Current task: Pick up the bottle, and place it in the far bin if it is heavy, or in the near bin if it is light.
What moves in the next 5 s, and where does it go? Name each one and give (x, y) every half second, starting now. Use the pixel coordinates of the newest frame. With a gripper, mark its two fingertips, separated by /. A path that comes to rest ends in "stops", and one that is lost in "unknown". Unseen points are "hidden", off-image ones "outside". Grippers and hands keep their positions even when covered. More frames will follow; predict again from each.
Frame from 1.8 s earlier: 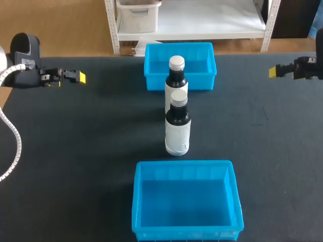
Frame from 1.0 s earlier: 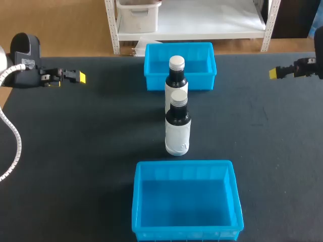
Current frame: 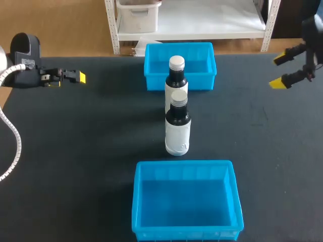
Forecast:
dark bottle with white label and silver cap: (178, 124) (178, 124) (178, 124) (178, 124) (178, 124) (178, 124) (178, 124) (178, 124) (178, 124) (194, 114) (210, 104)
robot's right gripper: (271, 85)/(274, 64) (242, 101)/(236, 79) (209, 108)/(206, 86) (195, 116)/(191, 94) (184, 120)/(180, 98) (176, 122)/(172, 100) (174, 120)/(171, 102) (173, 117)/(172, 105) (173, 115)/(171, 104) (185, 98)/(184, 87) (203, 90)/(203, 78)

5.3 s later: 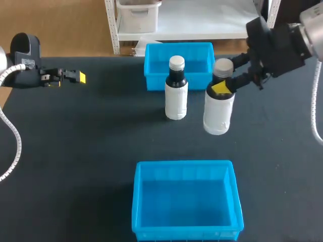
dark bottle with white label and silver cap: (220, 98) (241, 83) (257, 66) (247, 44) (220, 31) (192, 31) (177, 37) (167, 42) (165, 46) (163, 51) (163, 51)
robot's right gripper: (214, 88)/(215, 76) (237, 80)/(238, 68) (255, 54)/(256, 44) (245, 31)/(245, 21) (215, 15)/(215, 6) (179, 17)/(180, 9) (165, 26)/(167, 19) (158, 34)/(161, 26) (157, 40)/(160, 33) (157, 43)/(160, 35) (162, 44)/(169, 29)

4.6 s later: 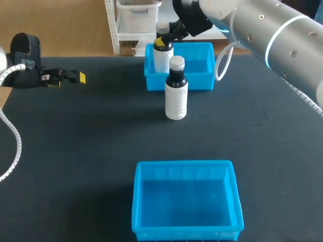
dark bottle with white label and silver cap: (177, 89) (177, 89) (177, 89) (177, 89) (177, 89) (177, 89) (177, 89) (177, 88) (179, 83) (182, 78) (192, 69)
robot's right gripper: (157, 43)/(160, 36) (168, 42)/(174, 27) (203, 41)/(205, 28) (215, 58)/(211, 43) (205, 77)/(201, 61) (186, 81)/(186, 64) (176, 84)/(177, 65) (173, 82)/(174, 64) (171, 80)/(171, 67) (172, 76)/(172, 67) (186, 57)/(185, 48)

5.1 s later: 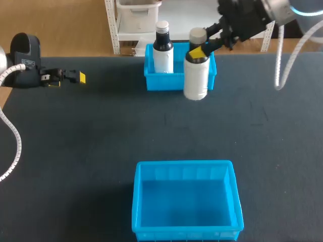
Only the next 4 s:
dark bottle with white label and silver cap: (197, 66) (231, 66) (234, 81) (212, 108) (183, 139) (169, 162) (162, 177) (162, 180) (162, 180)
robot's right gripper: (191, 54)/(191, 45) (226, 53)/(226, 44) (235, 68)/(233, 57) (208, 95)/(206, 82) (174, 131)/(172, 115) (160, 161)/(156, 145) (157, 171)/(152, 156) (156, 176)/(151, 161) (160, 182)/(151, 154)

